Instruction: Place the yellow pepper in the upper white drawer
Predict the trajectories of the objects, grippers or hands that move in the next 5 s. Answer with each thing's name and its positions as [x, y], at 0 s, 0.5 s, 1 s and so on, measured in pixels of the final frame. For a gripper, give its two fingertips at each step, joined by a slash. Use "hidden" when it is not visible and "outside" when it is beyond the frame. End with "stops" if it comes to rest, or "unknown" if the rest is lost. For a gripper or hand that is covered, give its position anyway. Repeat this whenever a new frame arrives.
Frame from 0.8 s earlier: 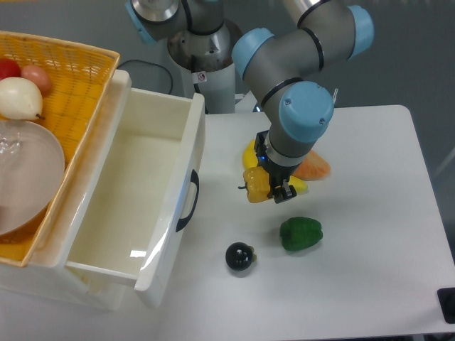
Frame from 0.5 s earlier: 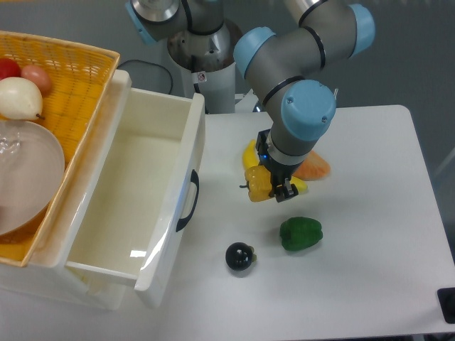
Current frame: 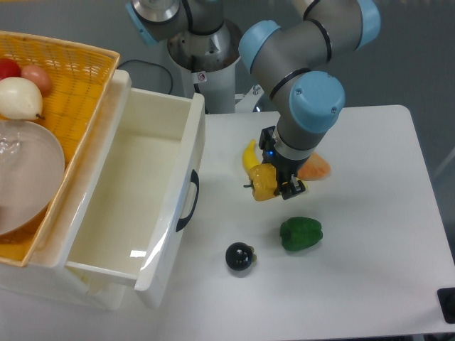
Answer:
yellow bell pepper: [265, 182] [257, 176] [252, 165] [234, 153] [189, 150] [157, 158] [150, 161] [145, 163] [154, 183] [157, 194] [152, 191]
gripper: [272, 182]/[270, 178] [264, 174]/[262, 170] [259, 163]/[255, 160] [246, 148]/[242, 145] [188, 146]/[183, 143] [161, 157]/[155, 153] [153, 159]/[147, 155] [151, 162]/[144, 157] [159, 169]/[140, 153] [169, 171]/[135, 140] [219, 182]/[181, 152]

